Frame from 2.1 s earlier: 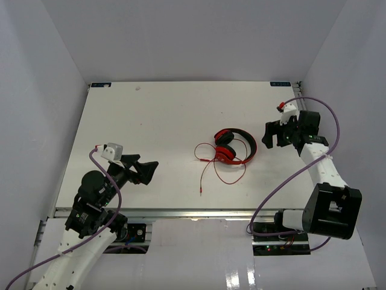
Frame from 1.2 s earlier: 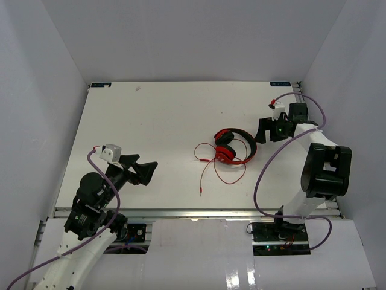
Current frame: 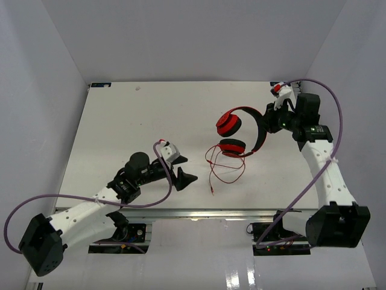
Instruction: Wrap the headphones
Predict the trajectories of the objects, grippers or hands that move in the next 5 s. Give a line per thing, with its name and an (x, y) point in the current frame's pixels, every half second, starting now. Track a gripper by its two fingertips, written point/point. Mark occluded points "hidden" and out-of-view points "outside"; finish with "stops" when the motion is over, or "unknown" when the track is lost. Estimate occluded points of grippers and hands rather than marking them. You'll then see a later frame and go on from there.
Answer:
red and black wired headphones: (239, 134) (239, 127) (238, 120) (239, 114) (242, 111) (242, 112) (242, 114) (245, 122) (253, 135) (257, 145) (243, 158)
robot's left gripper: (187, 159)/(197, 176) (201, 159)/(210, 176) (198, 168)/(207, 184) (209, 172)/(218, 188) (214, 174)/(223, 185) (217, 177)/(224, 190) (224, 172)/(225, 173) (197, 162)/(197, 162) (187, 157)/(187, 157) (189, 132)/(189, 132) (197, 113)/(197, 113)
robot's right gripper: (257, 121)/(258, 121) (255, 117)/(256, 116) (256, 105)/(257, 105) (257, 100)/(258, 99) (261, 98)/(262, 97) (261, 100)/(262, 99) (261, 101)/(261, 101) (266, 103)/(267, 103) (272, 116)/(273, 115) (282, 130)/(283, 129) (247, 138)/(248, 137)

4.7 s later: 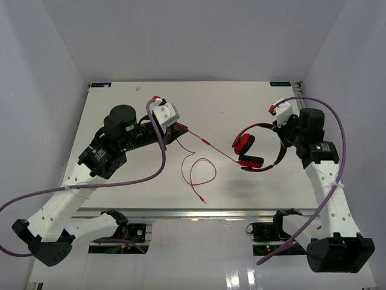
red and black wired headphones: (256, 150) (233, 165) (225, 171) (223, 159) (228, 123) (238, 93) (234, 109) (227, 115) (230, 105) (230, 108) (232, 115)
robot's left gripper: (188, 128)/(188, 128) (202, 107)/(202, 107) (202, 112)/(202, 112) (198, 138)/(198, 139) (215, 141)/(217, 150) (232, 164)/(232, 164) (228, 166)/(228, 166) (233, 184)/(233, 184) (234, 193)/(234, 193) (217, 173)/(217, 173) (198, 152)/(198, 152)
robot's right gripper: (278, 132)/(279, 132) (241, 141)/(242, 140) (236, 149)/(236, 147) (229, 142)/(230, 141) (237, 107)/(238, 107) (253, 88)/(254, 88) (258, 104)/(259, 104) (257, 109)/(258, 109) (256, 104)/(258, 104) (249, 106)/(250, 106) (255, 107)/(256, 107)

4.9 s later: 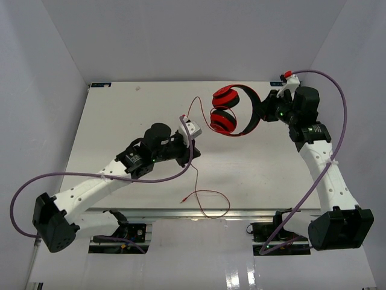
red and black wired headphones: (232, 111) (231, 140) (231, 166) (232, 166) (232, 122) (235, 70) (241, 91) (234, 122) (224, 147) (225, 154) (228, 149)
robot's left gripper: (200, 154)/(200, 154) (166, 103)/(166, 103) (182, 59)/(182, 59) (155, 88)/(155, 88) (170, 118)/(170, 118) (211, 139)/(211, 139) (221, 155)/(221, 155) (223, 143)/(223, 143) (208, 129)/(208, 129) (194, 126)/(196, 128) (193, 128)/(195, 130)
robot's right gripper: (254, 107)/(255, 107) (257, 126)/(258, 125) (243, 144)/(244, 143) (235, 137)/(236, 136) (241, 100)/(242, 100) (252, 75)/(253, 75) (269, 95)/(270, 96) (257, 113)/(258, 112) (243, 125)/(244, 124) (241, 131)/(241, 130) (237, 136)/(237, 136)

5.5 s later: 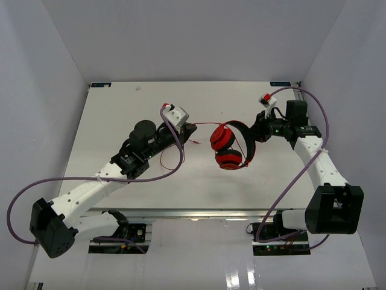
red and black wired headphones: (231, 146) (235, 138) (239, 132) (239, 118) (237, 107) (235, 102) (234, 114) (232, 132) (229, 148) (225, 155) (223, 160)
robot's left gripper: (196, 126)/(196, 126) (201, 145)/(201, 145) (209, 146)/(211, 147) (223, 155)/(225, 156) (230, 166)/(232, 169) (232, 175)/(232, 175) (239, 182)/(239, 182) (223, 142)/(223, 142) (217, 123)/(217, 123) (221, 126)/(221, 126) (221, 123)/(222, 124)
robot's right gripper: (244, 134)/(244, 133) (248, 131)/(248, 130) (245, 126)/(245, 126) (246, 115)/(246, 115) (245, 109)/(246, 109) (251, 106)/(252, 106) (259, 115)/(260, 115) (258, 125)/(259, 125) (247, 133)/(248, 132) (242, 140)/(243, 140) (241, 141)/(242, 141)

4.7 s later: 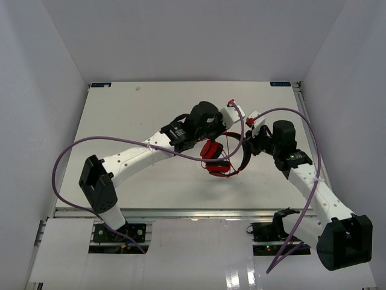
red and black wired headphones: (223, 156) (223, 164) (225, 159) (221, 136) (221, 127) (221, 127) (221, 123) (221, 123) (221, 126) (223, 140) (225, 151)
robot's left gripper: (222, 125)/(222, 125) (207, 123)/(208, 125) (202, 129)/(204, 131) (215, 144)/(217, 146) (222, 150)/(223, 151) (215, 154)/(221, 160) (227, 147)/(238, 156) (229, 133)/(237, 138) (221, 149)/(221, 149) (219, 120)/(219, 120) (212, 118)/(212, 118)
robot's right gripper: (241, 141)/(242, 140) (238, 146)/(239, 145) (234, 141)/(235, 140) (233, 128)/(233, 128) (234, 125)/(234, 125) (234, 125)/(235, 125) (233, 122)/(234, 122) (233, 122)/(234, 122) (233, 126)/(234, 126) (236, 135)/(237, 135) (240, 140)/(241, 139)

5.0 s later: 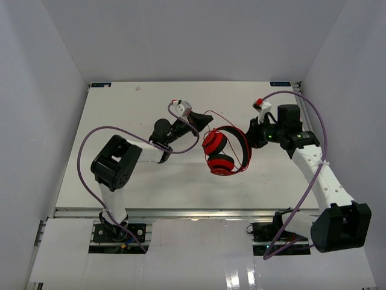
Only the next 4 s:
red and black wired headphones: (225, 151) (227, 144) (231, 141) (231, 134) (226, 140) (223, 137) (222, 134) stops
robot's left gripper: (213, 118)/(213, 118) (205, 126)/(205, 126) (205, 142)/(205, 142) (220, 152)/(220, 152) (221, 160)/(221, 160) (220, 161)/(220, 160) (221, 163)/(222, 162) (218, 167)/(221, 165) (203, 173)/(210, 170)
robot's right gripper: (240, 140)/(241, 139) (241, 134)/(242, 134) (249, 134)/(249, 134) (249, 130)/(250, 130) (244, 138)/(245, 138) (242, 139)/(243, 139) (243, 135)/(244, 136) (241, 133)/(243, 133) (235, 131)/(250, 131)

